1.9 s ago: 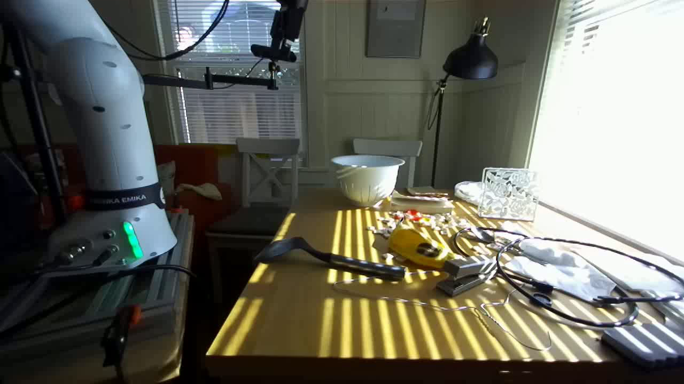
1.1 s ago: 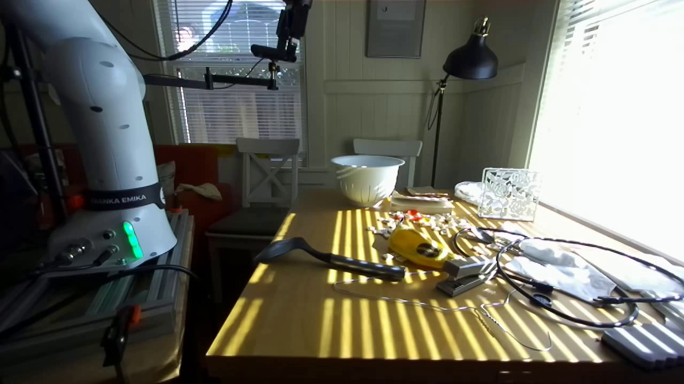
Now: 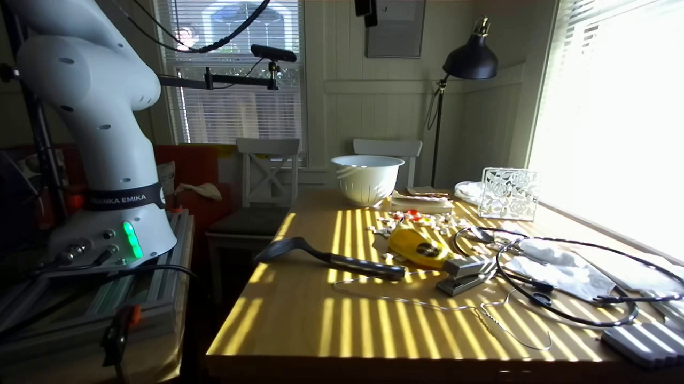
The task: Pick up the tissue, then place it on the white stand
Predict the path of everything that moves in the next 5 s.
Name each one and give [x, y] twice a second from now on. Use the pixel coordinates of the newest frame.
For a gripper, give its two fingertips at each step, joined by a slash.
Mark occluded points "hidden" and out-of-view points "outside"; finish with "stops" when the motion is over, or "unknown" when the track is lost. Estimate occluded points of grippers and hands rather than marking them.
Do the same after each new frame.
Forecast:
gripper: [363, 15]/[371, 27] [350, 28]/[360, 38] [444, 37]/[444, 42] [511, 90]/[504, 89] [524, 107]/[516, 106] [513, 156]/[516, 140] [514, 216]/[524, 194] [482, 227]/[494, 207] [524, 242]/[542, 220] [540, 258]/[565, 235] [534, 268]/[558, 246]

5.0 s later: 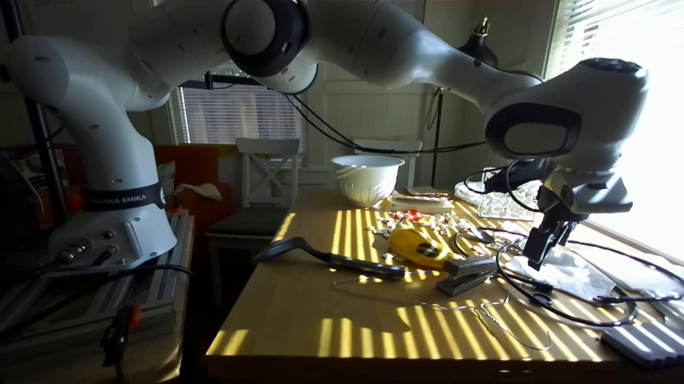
gripper: [534, 268]/[558, 246] [540, 272]/[561, 248] [541, 280]/[560, 256] [544, 272]/[562, 247] [541, 275]/[559, 250] [547, 274]/[566, 248] [541, 284]/[562, 259] [547, 288]/[572, 263] [538, 272]/[561, 250] [556, 280]/[577, 257] [565, 283]/[580, 257]

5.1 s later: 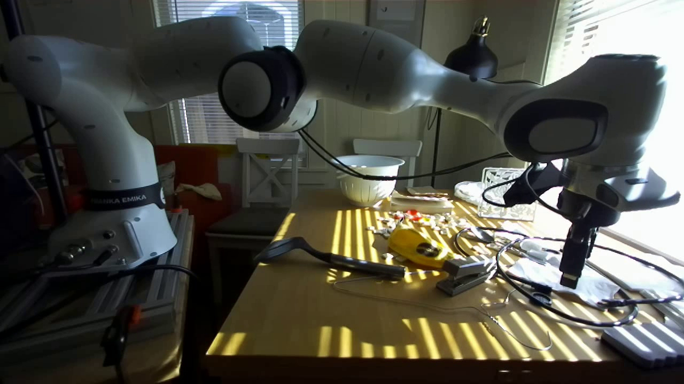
white tissue: [562, 275] [562, 275] [562, 275] [562, 275] [562, 275] [563, 274] [571, 264] [579, 224] [578, 192] [573, 166] [565, 145]
gripper: [568, 286]/[579, 259] [578, 302]/[584, 271] [576, 302]/[584, 270] [572, 299]/[581, 268] [569, 300]/[579, 273] [574, 297]/[578, 286] [579, 280]/[579, 280] [595, 207]/[595, 207] [589, 151]/[589, 151] [589, 149]/[589, 149] [584, 122]/[584, 122]

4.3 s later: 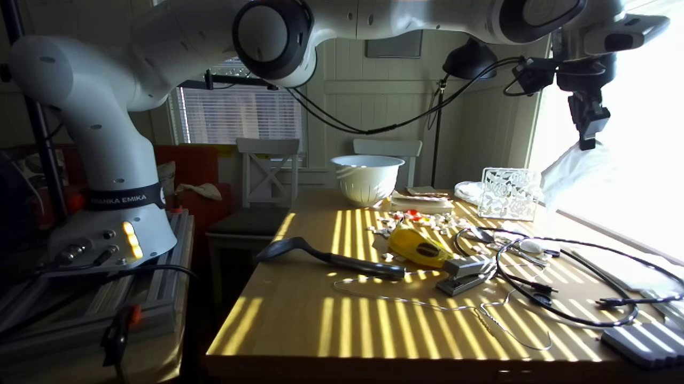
white tissue: [576, 176] [569, 155] [562, 134] [556, 117] [553, 119] [547, 119] [537, 122] [529, 126] [529, 130] [524, 129] [519, 131]
gripper: [588, 149]/[588, 149] [595, 135]/[594, 135] [572, 106]/[572, 106] [561, 96]/[561, 96] [560, 99]/[560, 99] [555, 97]/[555, 97] [541, 99]/[541, 99] [534, 103]/[534, 103] [538, 107]/[538, 107] [530, 107]/[530, 107] [518, 109]/[518, 109]

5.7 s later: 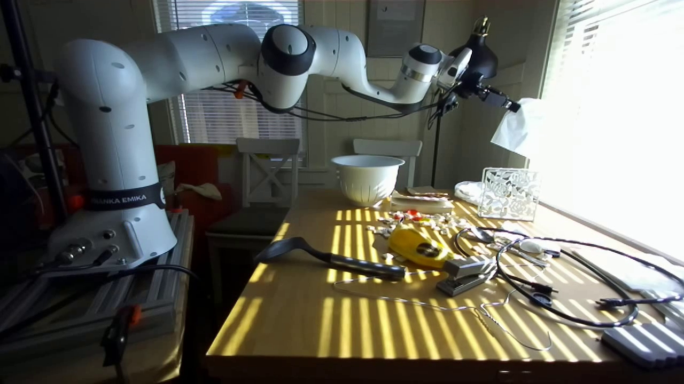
white tissue: [519, 129] [518, 132] [515, 131] [513, 133] [513, 137] [511, 142] [510, 146] stops
gripper: [518, 106]/[518, 106] [520, 109]/[520, 109] [512, 109]/[512, 108] [508, 108]/[508, 108] [507, 114]/[507, 114] [506, 120]/[506, 120] [504, 124]/[504, 124] [499, 124]/[500, 124] [497, 113]/[497, 113] [499, 114]/[499, 113] [500, 120]/[500, 120]

